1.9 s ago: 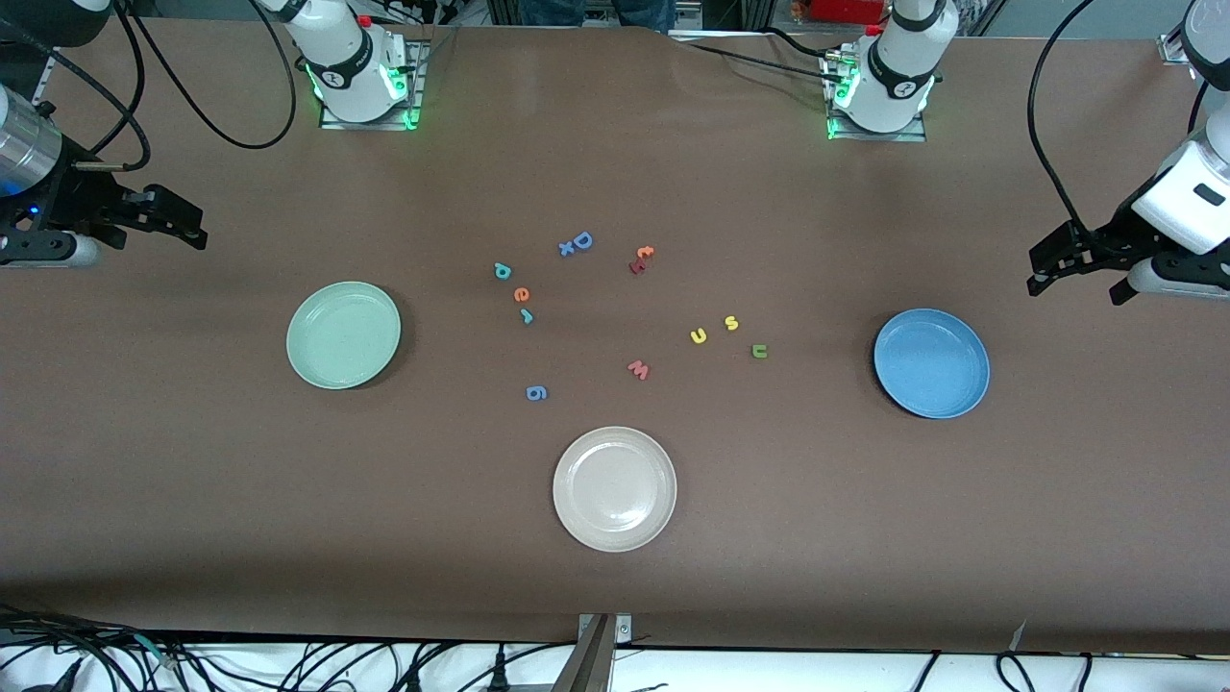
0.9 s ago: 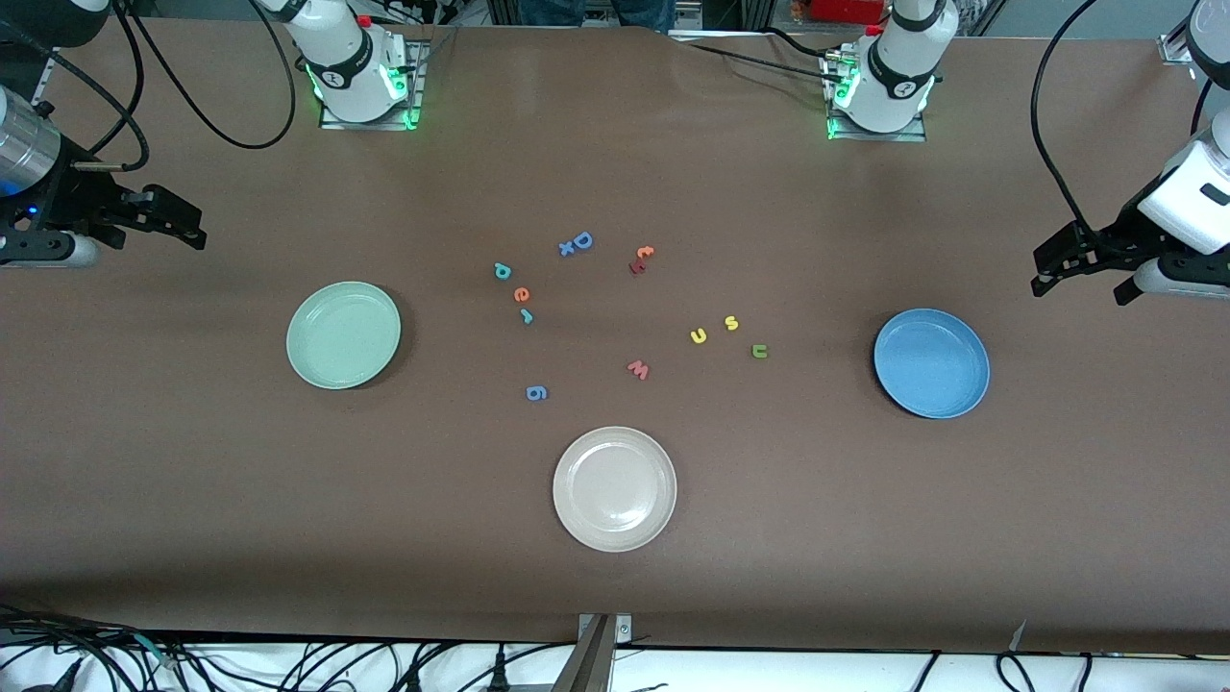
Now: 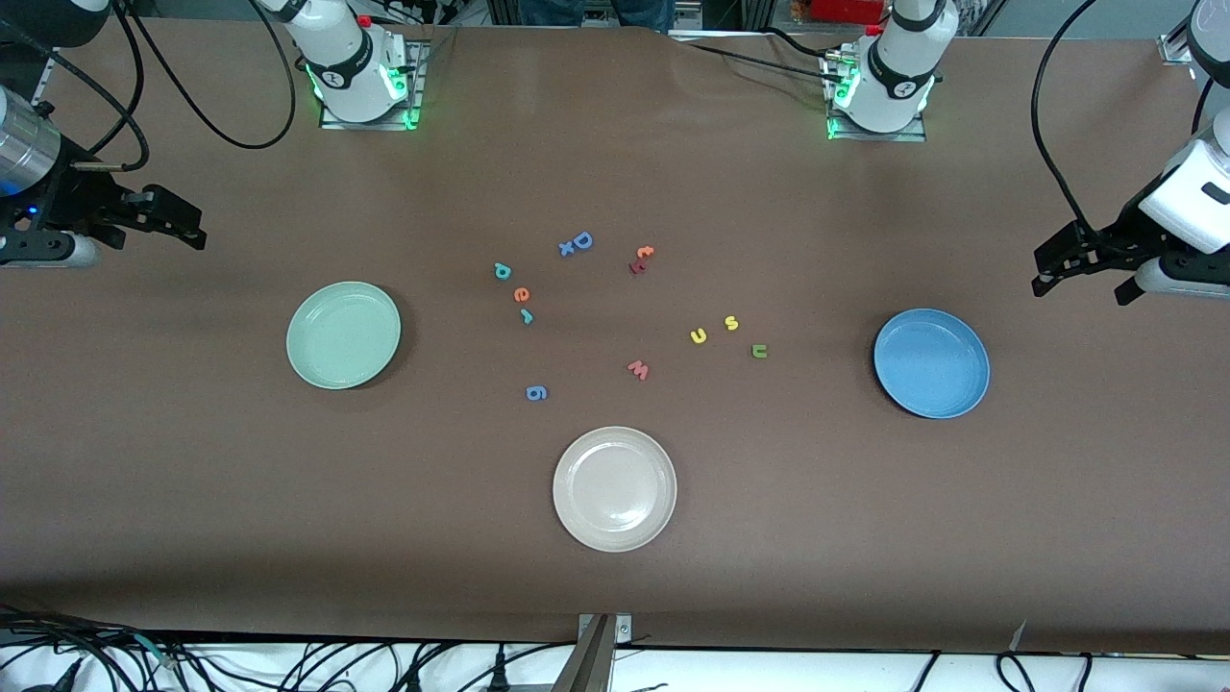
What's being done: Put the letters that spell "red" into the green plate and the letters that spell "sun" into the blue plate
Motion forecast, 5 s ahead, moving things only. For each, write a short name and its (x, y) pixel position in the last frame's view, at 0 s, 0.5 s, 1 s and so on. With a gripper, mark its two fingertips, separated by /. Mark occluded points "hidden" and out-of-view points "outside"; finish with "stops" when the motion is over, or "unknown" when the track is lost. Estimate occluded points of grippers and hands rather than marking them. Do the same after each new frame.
robot's left gripper: (1037, 290)/(1113, 298) (1038, 290)/(1114, 298) (1039, 290)/(1115, 298) (1041, 290)/(1117, 298) (1048, 287)/(1123, 293) (974, 287)/(1045, 294) (906, 307)/(966, 300) (833, 332)/(888, 320) (769, 370)/(817, 360) (759, 359)/(803, 351) (750, 344)/(791, 339)
robot's right gripper: (126, 242)/(200, 243) (126, 242)/(200, 243) (126, 242)/(200, 243) (136, 246)/(209, 247) (251, 270)/(317, 261) (399, 308)/(454, 293) (490, 322)/(539, 311) (508, 323)/(535, 316) (514, 319)/(535, 313) (523, 317)/(530, 315) (471, 336)/(480, 333)

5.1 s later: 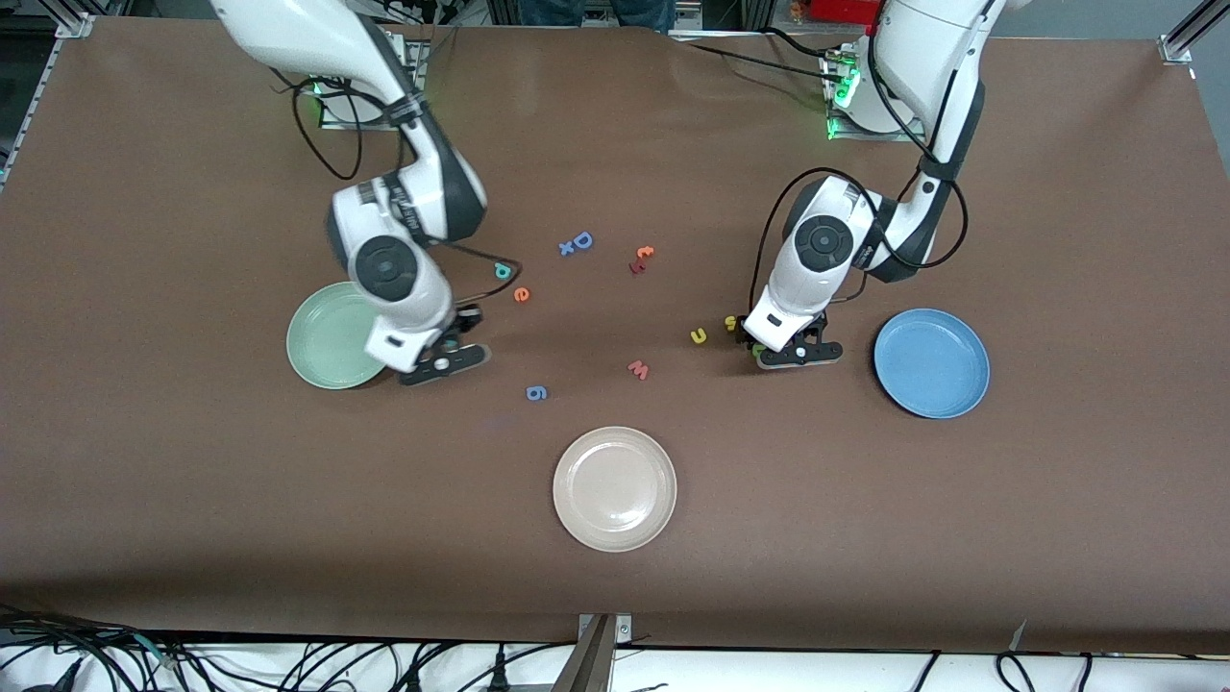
green letter u: (759, 350) hidden hidden hidden hidden hidden hidden hidden hidden hidden (917, 375)
robot's left gripper: (748, 342)/(790, 338) (742, 340)/(783, 337) (742, 342)/(780, 339) (746, 349)/(784, 346) (746, 351)/(777, 349) (755, 354)/(769, 353) (855, 381)/(871, 384) (915, 373)/(930, 378) (901, 369)/(934, 378) (808, 360)/(861, 372) (728, 335)/(776, 330)
robot's right gripper: (443, 339)/(452, 336) (357, 335)/(365, 333) (358, 330)/(368, 328) (352, 329)/(397, 322) (451, 301)/(495, 301) (489, 299)/(527, 300) (500, 294)/(535, 296) (507, 290)/(539, 292) (509, 292)/(537, 293) (517, 293)/(531, 294) (490, 305)/(505, 305)

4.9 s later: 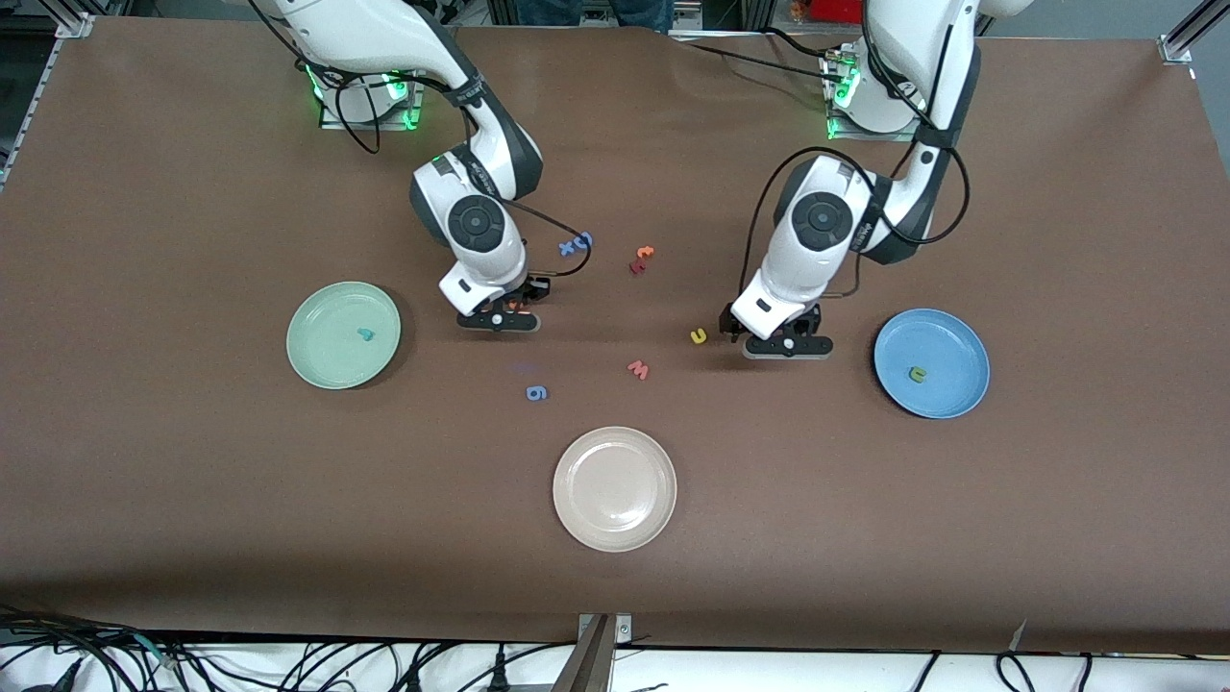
robot's left gripper: (734, 336)/(785, 337) (723, 334)/(765, 317) (714, 324)/(748, 308) (723, 320)/(733, 315) (774, 345)/(785, 342) (937, 363)/(950, 365) (931, 355)/(944, 358) (915, 352)/(942, 358) (867, 353)/(918, 364) (763, 336)/(813, 342) (716, 325)/(764, 346)
robot's right gripper: (508, 299)/(522, 300) (410, 320)/(426, 319) (332, 318)/(348, 316) (314, 315)/(329, 313) (307, 318)/(349, 311) (374, 295)/(418, 295) (441, 285)/(483, 285) (474, 270)/(511, 274) (481, 269)/(516, 274) stops

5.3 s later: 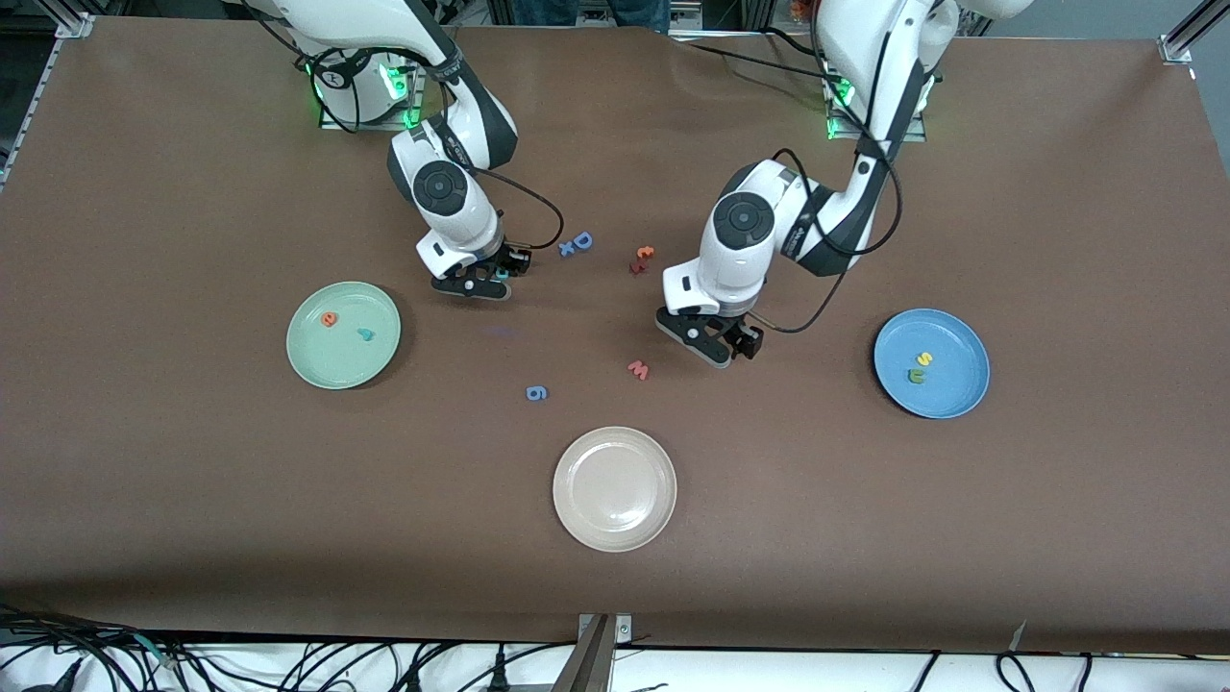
teal letter d: (502, 271) (502, 271) (497, 274) (486, 279) hidden hidden hidden hidden hidden hidden (350, 308)
yellow letter n: hidden (698, 334) (698, 334) (698, 334) (698, 334) hidden hidden hidden hidden hidden (913, 361)
robot's left gripper: (692, 324)/(734, 352) (681, 319)/(719, 349) (682, 317)/(716, 346) (685, 322)/(710, 345) (693, 330)/(705, 341) (736, 355)/(750, 366) (858, 364)/(872, 375) (911, 350)/(926, 361) (904, 355)/(940, 379) (979, 343)/(1036, 380) (1030, 349)/(1102, 378)
robot's right gripper: (490, 269)/(513, 273) (493, 271)/(511, 274) (495, 273)/(510, 275) (464, 285)/(480, 286) (368, 303)/(385, 302) (329, 311)/(345, 310) (329, 308)/(357, 306) (309, 312)/(363, 307) (244, 308)/(311, 300) (188, 246)/(259, 248) (118, 224)/(189, 232)

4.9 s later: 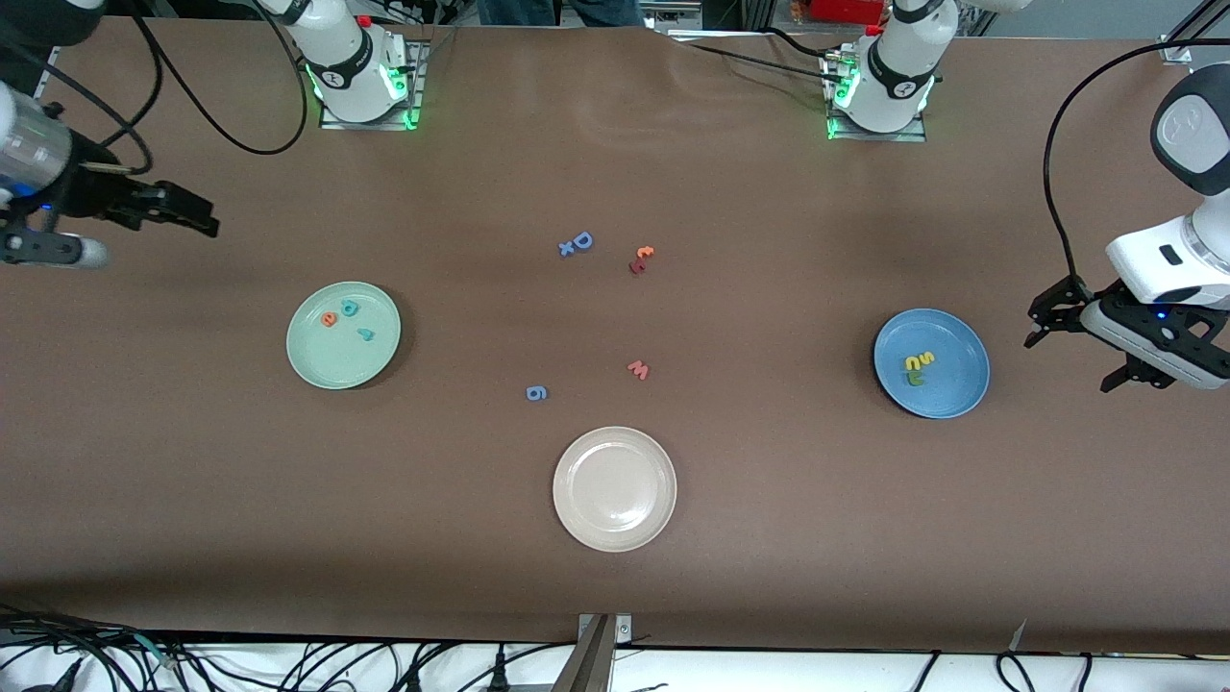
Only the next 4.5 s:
robot's left gripper: (1031, 345)/(1100, 384) (996, 351)/(1058, 342) (1014, 339)/(1075, 325) (993, 320)/(1054, 300) (1007, 305)/(1066, 284) (1002, 308)/(1061, 287) (1028, 306)/(1102, 297) (1045, 306)/(1126, 312) stops
robot's right gripper: (144, 224)/(214, 231) (101, 218)/(173, 226) (98, 224)/(171, 231) (98, 231)/(171, 238) (101, 234)/(175, 241) (102, 235)/(176, 242) stops

